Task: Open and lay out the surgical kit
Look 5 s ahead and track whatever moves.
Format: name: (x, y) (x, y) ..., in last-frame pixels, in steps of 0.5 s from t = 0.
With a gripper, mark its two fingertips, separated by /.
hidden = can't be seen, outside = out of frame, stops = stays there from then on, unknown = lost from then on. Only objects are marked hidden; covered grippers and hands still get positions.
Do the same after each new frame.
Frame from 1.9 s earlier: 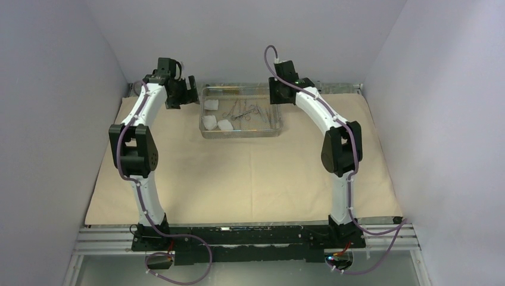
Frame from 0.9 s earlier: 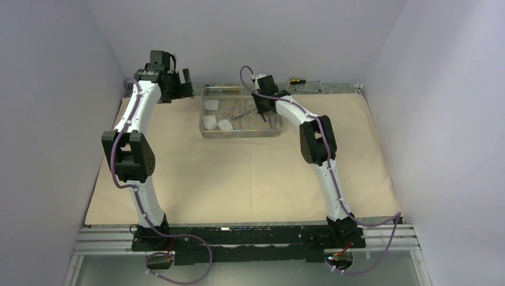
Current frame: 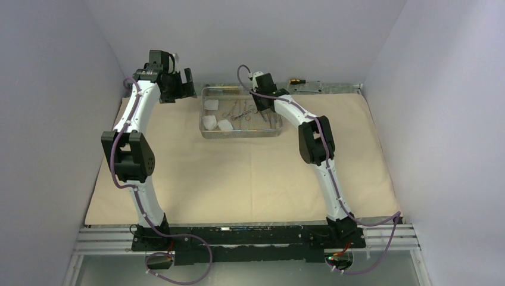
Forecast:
metal tweezers: (262, 115) (263, 114) (263, 114) (264, 113) (295, 123) (313, 162) (315, 179) stops
robot's left gripper: (176, 101)/(196, 96) (178, 100)/(198, 95) (179, 100)/(198, 95) (179, 100)/(199, 95) (177, 105)/(196, 100) (176, 110)/(196, 104) (171, 110)/(190, 104) (166, 111)/(185, 103) stops
robot's right gripper: (258, 107)/(259, 107) (258, 110)/(262, 108) (258, 111)/(261, 110) (259, 105)/(260, 105) (290, 102)/(291, 102) (315, 173)/(316, 173) (316, 178)/(317, 178) (310, 172)/(318, 172) (281, 115)/(291, 116) (259, 111)/(265, 110) (264, 118)/(270, 117)

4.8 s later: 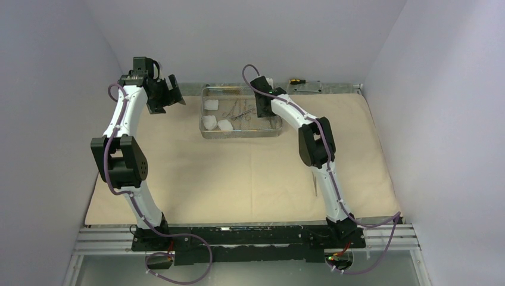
metal tweezers: (269, 116) (269, 116) (268, 117) (256, 93) (236, 105) (229, 113) (226, 119) (242, 139) (284, 177) (296, 185) (299, 182)
robot's left gripper: (166, 111)/(185, 103) (167, 112)/(185, 104) (168, 112)/(186, 104) (185, 103)/(199, 95) (215, 98)/(223, 90) (221, 100)/(226, 95) (224, 106)/(224, 106) (242, 125)/(242, 125) (287, 167)/(287, 167) (296, 173)/(296, 173) (297, 171)/(299, 171)
robot's right gripper: (263, 117)/(269, 116) (266, 117)/(271, 116) (268, 116)/(269, 116) (255, 89)/(256, 89) (235, 98)/(236, 98) (225, 107)/(226, 107) (223, 116)/(224, 116) (267, 120)/(280, 123) (328, 147)/(342, 154) (337, 161)/(352, 168) (337, 165)/(352, 171)

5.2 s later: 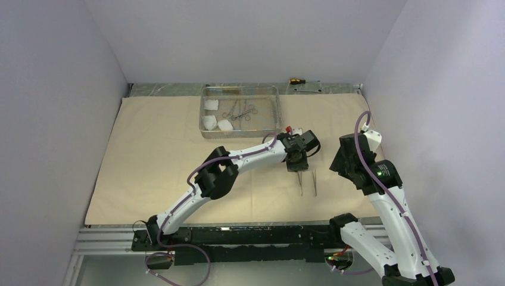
robot's left gripper: (296, 171)/(302, 170) (291, 170)/(304, 169) (261, 133)/(279, 133) (191, 110)/(211, 105) (176, 118)/(192, 109) (174, 121)/(189, 112) (171, 122)/(185, 112) (170, 124)/(185, 115) (170, 125)/(185, 116) (181, 125)/(193, 116) (184, 123)/(196, 115)
robot's right gripper: (338, 165)/(352, 171) (335, 165)/(350, 171) (306, 136)/(315, 139) (263, 102)/(273, 102) (265, 109)/(271, 108) (262, 110)/(275, 109) (264, 109)/(275, 108) (262, 108)/(275, 109) (261, 108)/(269, 110) (257, 103)/(267, 105) (262, 104)/(274, 105)

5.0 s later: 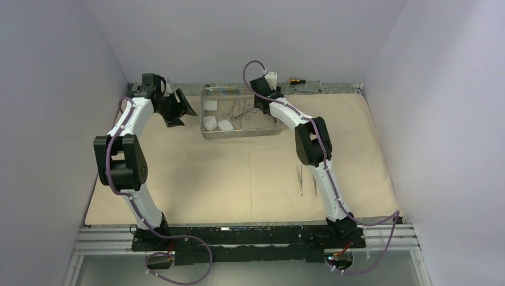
metal tweezers: (275, 113) (273, 113) (268, 111) (261, 100) (255, 95) (252, 98) (251, 97) (251, 93) (253, 91) (256, 89) (276, 145)
robot's left gripper: (184, 123)/(196, 115) (185, 124)/(197, 116) (185, 123)/(196, 115) (187, 118)/(201, 109) (233, 105)/(245, 100) (252, 111)/(254, 109) (253, 112)/(253, 112) (254, 99)/(254, 99) (255, 93)/(255, 93) (252, 101)/(256, 94) (205, 122)/(224, 119)
robot's right gripper: (262, 104)/(274, 105) (262, 106)/(272, 106) (267, 105)/(267, 105) (263, 89)/(263, 89) (257, 81)/(257, 81) (252, 90)/(252, 90) (249, 90)/(262, 95) (252, 81)/(262, 87) (249, 77)/(253, 80) (253, 82)/(253, 82) (274, 153)/(274, 153)

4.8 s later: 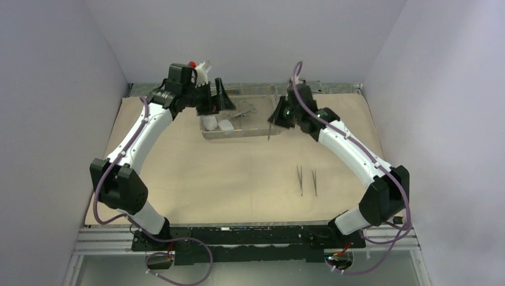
metal tweezers: (270, 128) (289, 183) stops
white gauze pad: (226, 126) (226, 126) (226, 126) (226, 126) (226, 126) (226, 126) (226, 126) (226, 126) (226, 125) (236, 134) (253, 152)
robot's left gripper: (220, 111)/(236, 108) (200, 129)/(220, 126) (199, 129)/(219, 127) (197, 128)/(217, 127) (198, 120)/(218, 119) (222, 113)/(233, 113) (220, 127)/(229, 126) (221, 130)/(228, 129) (222, 130)/(224, 130) (228, 121)/(228, 121) (240, 121)/(240, 121)
robot's right gripper: (269, 121)/(269, 121) (289, 180)/(289, 180) (286, 178)/(287, 178) (282, 174)/(291, 174) (272, 136)/(284, 137) (281, 118)/(292, 121) (282, 120)/(293, 123) (284, 123)/(295, 126) (286, 122)/(296, 125) (288, 122)/(298, 125) (292, 127)/(301, 131)

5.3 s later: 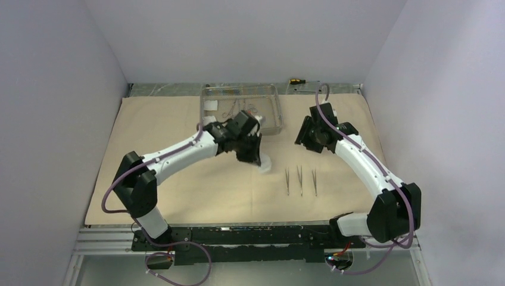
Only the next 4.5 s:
white gauze pad: (264, 164) (264, 178) (266, 183) stops
white gauze pad: (209, 122) hidden hidden hidden (209, 122) (210, 123) (211, 123) (212, 116) hidden (238, 171)
robot's left gripper: (259, 163)/(259, 163) (264, 181)/(264, 181) (258, 183)/(267, 185) (237, 127)/(254, 128) (214, 122)/(224, 123) (212, 122)/(222, 124) (214, 124)/(218, 125) (216, 116)/(216, 116) (233, 114)/(233, 114) (240, 170)/(240, 170)
robot's right gripper: (297, 142)/(307, 147) (304, 157)/(315, 163) (304, 157)/(315, 163) (304, 146)/(315, 152) (300, 143)/(311, 149) (299, 142)/(310, 147) (299, 141)/(310, 145) (299, 140)/(309, 145) (299, 140)/(309, 145) (302, 151)/(312, 156)

